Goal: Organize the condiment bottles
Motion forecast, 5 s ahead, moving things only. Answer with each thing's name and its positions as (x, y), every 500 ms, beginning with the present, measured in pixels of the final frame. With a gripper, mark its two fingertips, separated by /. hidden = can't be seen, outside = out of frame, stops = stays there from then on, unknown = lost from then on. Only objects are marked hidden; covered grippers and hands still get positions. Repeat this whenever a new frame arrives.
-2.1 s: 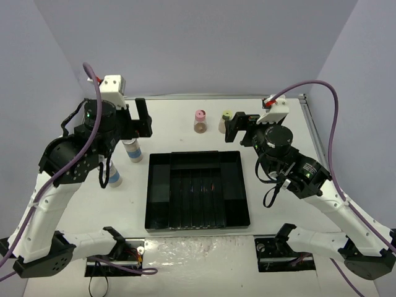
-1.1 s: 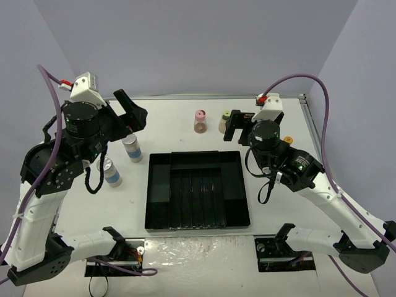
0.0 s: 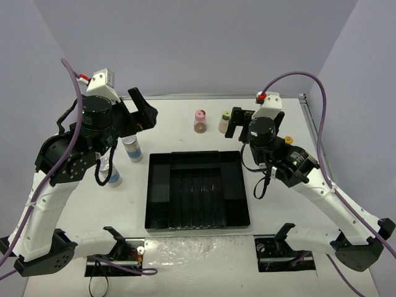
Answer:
sauce bottle with yellow cap: hidden (260, 129) (260, 129) (260, 129) (260, 129) (260, 129) (261, 130) (259, 132) (255, 133) (250, 132) (247, 137)
robot's left gripper: (131, 117)/(156, 110) (130, 118)/(156, 113) (129, 122)/(155, 117) (128, 124)/(154, 119) (126, 125)/(152, 120) (125, 126)/(151, 121) (125, 127)/(150, 122) (126, 131)/(151, 127) (126, 136)/(151, 133) (125, 141)/(150, 139) (121, 147)/(146, 145)
robot's right gripper: (230, 123)/(255, 128) (238, 113)/(261, 120) (261, 99)/(281, 110) (255, 115)/(273, 124) (255, 122)/(272, 129) (258, 125)/(271, 131) (261, 126)/(268, 129) (256, 127)/(263, 129) (257, 128)/(264, 130) (253, 126)/(260, 128) (247, 135)/(254, 137)

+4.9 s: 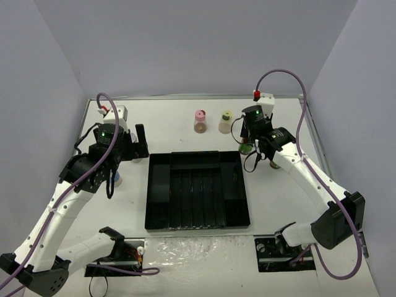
sauce bottle with yellow cap: (249, 137) (229, 140) (203, 140) (185, 139) (176, 147) (179, 152) stops
robot's left gripper: (122, 145)/(147, 143) (119, 151)/(144, 149) (113, 154)/(138, 151) (105, 157)/(131, 153) (106, 161)/(131, 158) (105, 163)/(131, 159) stops
robot's right gripper: (247, 133)/(255, 135) (231, 138)/(238, 140) (201, 138)/(208, 138) (182, 136)/(189, 136) (174, 143)/(181, 142) (179, 150)/(186, 149) (176, 150)/(186, 149) (173, 148)/(190, 147) (215, 117)/(235, 121) (265, 129)/(283, 136) (277, 139)/(294, 147)

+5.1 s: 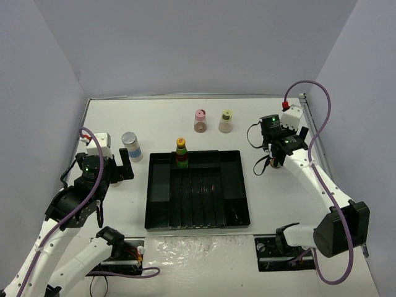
sauce bottle with yellow cap: (280, 153) (280, 153) (280, 153) (279, 153) (274, 149) (250, 137) (228, 143) (206, 148) (203, 148) hidden hidden
robot's right gripper: (277, 142)/(294, 150) (277, 145)/(293, 155) (280, 148)/(293, 157) (280, 149)/(287, 154) (272, 144)/(280, 148) (243, 134)/(252, 137) (215, 140)/(224, 140) (203, 142)/(211, 142) (198, 143)/(207, 144) (198, 146)/(206, 147) (201, 148)/(209, 148)

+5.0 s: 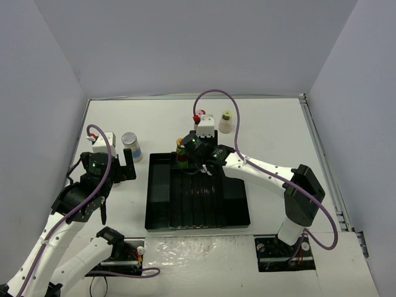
robot's right gripper: (201, 148)/(209, 148) (201, 149)/(210, 150) (203, 153)/(211, 154) (203, 155)/(211, 155) (202, 151)/(210, 152) (201, 150)/(212, 151) (204, 138)/(219, 140) (226, 95)/(240, 101) (220, 105)/(235, 109) (220, 112)/(235, 116) (222, 117)/(236, 121)

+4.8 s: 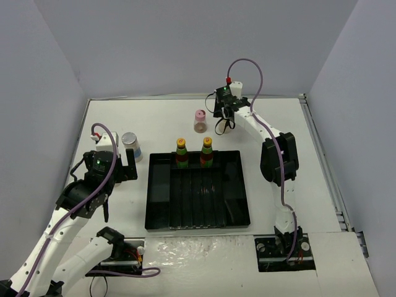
shaker with pale yellow lid: (226, 122) (226, 122) (226, 122) (232, 120) (238, 140) (235, 157) (231, 163) stops
robot's right gripper: (222, 117)/(236, 121) (222, 120)/(235, 123) (224, 121)/(232, 123) (230, 118)/(238, 120) (235, 136)/(244, 139) (234, 156)/(242, 158) (228, 162)/(237, 164) (227, 164)/(236, 166) (226, 163)/(240, 166) (225, 140)/(241, 144) (203, 90)/(219, 95)

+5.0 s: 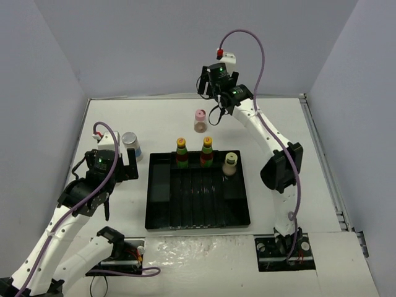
shaker with pink lid: (200, 121) (200, 121) (200, 121) (200, 121) (200, 121) (202, 121) (211, 119) (242, 112) (254, 139) (244, 164) (238, 179)
robot's right gripper: (203, 90)/(219, 95) (194, 108)/(210, 110) (194, 112)/(209, 113) (193, 117)/(207, 117) (195, 120)/(207, 120) (198, 120)/(206, 120) (207, 118)/(215, 119) (238, 105)/(247, 108) (252, 133)/(262, 137) (247, 168)/(256, 171) (234, 181)/(244, 183)

